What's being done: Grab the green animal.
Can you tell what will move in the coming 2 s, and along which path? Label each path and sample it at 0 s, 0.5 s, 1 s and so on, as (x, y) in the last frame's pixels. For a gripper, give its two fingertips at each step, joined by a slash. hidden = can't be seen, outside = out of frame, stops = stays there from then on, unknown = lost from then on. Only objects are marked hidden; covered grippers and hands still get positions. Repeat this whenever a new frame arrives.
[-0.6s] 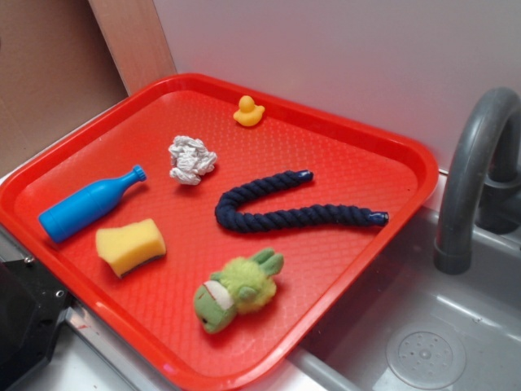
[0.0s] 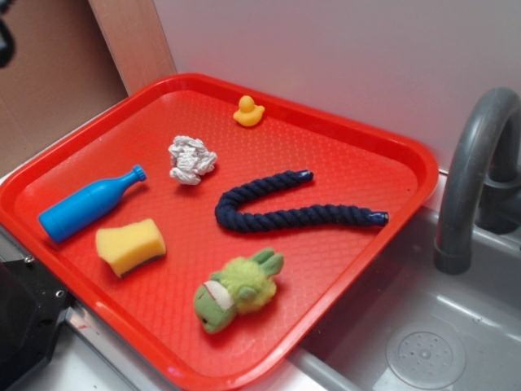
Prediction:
green plush animal: (238, 291) (238, 291) (238, 291) (240, 287) (221, 244)
robot's right gripper: outside/(6, 58) (71, 92)/(110, 114) (153, 213)/(194, 257) (220, 275)/(264, 316) (208, 249)/(238, 277)

